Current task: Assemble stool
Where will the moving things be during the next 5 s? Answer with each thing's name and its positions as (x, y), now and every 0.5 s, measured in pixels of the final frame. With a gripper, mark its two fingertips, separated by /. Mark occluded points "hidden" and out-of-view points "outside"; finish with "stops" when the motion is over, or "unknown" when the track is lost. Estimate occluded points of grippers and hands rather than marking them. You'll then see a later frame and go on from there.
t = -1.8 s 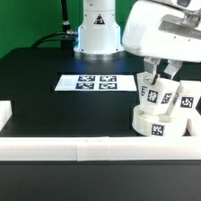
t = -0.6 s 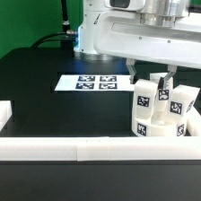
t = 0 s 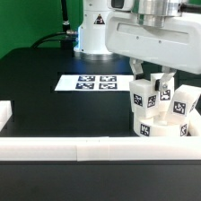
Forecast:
gripper: (143, 85)/(158, 90) (148, 86)/(157, 91) (152, 87)/(155, 91) (153, 88)/(147, 91) (155, 77)/(149, 81) (151, 71)/(161, 73) (146, 74)/(176, 74) (134, 78)/(173, 76) (131, 78)/(172, 75) (121, 83)/(159, 79) (125, 86)/(159, 80)

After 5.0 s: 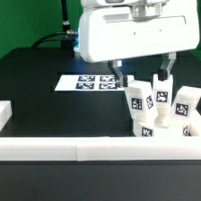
white stool leg: (142, 102) (142, 102) (143, 102) (142, 102) (142, 102) (141, 103) (139, 105) (139, 106) (147, 106) (155, 106) (159, 107)
white stool leg: (184, 107) (184, 107) (183, 107) (183, 107) (183, 107) (183, 108) (180, 109) (177, 110) (181, 107) (186, 104) (186, 103)
white stool leg: (162, 96) (162, 96) (162, 96) (162, 96) (162, 96) (161, 96) (156, 97) (153, 98) (152, 97) (151, 96) (150, 96)
round white stool seat: (161, 126) (161, 126) (161, 126) (161, 126) (161, 126) (160, 126) (156, 129) (154, 130) (158, 127) (162, 125) (162, 125)
gripper: (125, 86)/(159, 80) (125, 88)/(150, 83) (132, 88)/(151, 82) (136, 81)/(156, 76) (131, 87)/(152, 81) (130, 95)/(150, 89) (135, 93)/(147, 90) (128, 92)/(146, 91) (137, 91)/(157, 93) (145, 91)/(164, 94) (150, 91)/(162, 94)

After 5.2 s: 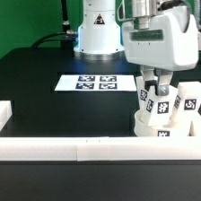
white stool leg: (186, 103) (186, 103) (186, 103) (186, 100) (184, 97) stops
white stool leg: (150, 96) (150, 96) (149, 95) (147, 95) (144, 94) stops
gripper: (153, 91)/(161, 94) (158, 92)/(159, 96) (161, 92)/(154, 96) (167, 92)/(154, 95) (169, 91)/(155, 94) (180, 76)/(160, 80) (165, 79)/(171, 80) (155, 79)/(179, 77) (147, 80)/(185, 77) (141, 81)/(183, 77) (142, 82)/(180, 79)

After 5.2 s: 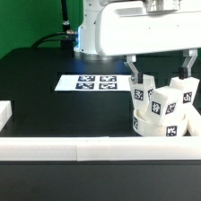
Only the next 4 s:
white stool leg: (164, 107) (164, 107) (164, 107) (161, 108) (157, 108) (158, 109) (154, 109) (151, 109) (151, 109)
white stool leg: (183, 97) (183, 97) (183, 97) (183, 98) (182, 98) (182, 97) (184, 100) (185, 102) (185, 102)
white stool leg: (143, 94) (143, 94) (143, 94) (143, 95) (142, 95) (144, 94) (147, 94) (150, 95) (150, 95)
gripper: (142, 83)/(180, 79) (146, 87)/(181, 81) (144, 93)/(178, 87) (140, 95)/(173, 89) (147, 93)/(165, 91) (147, 92)/(168, 92) (146, 90)/(164, 94) (140, 87)/(164, 93) (135, 60)/(170, 65)

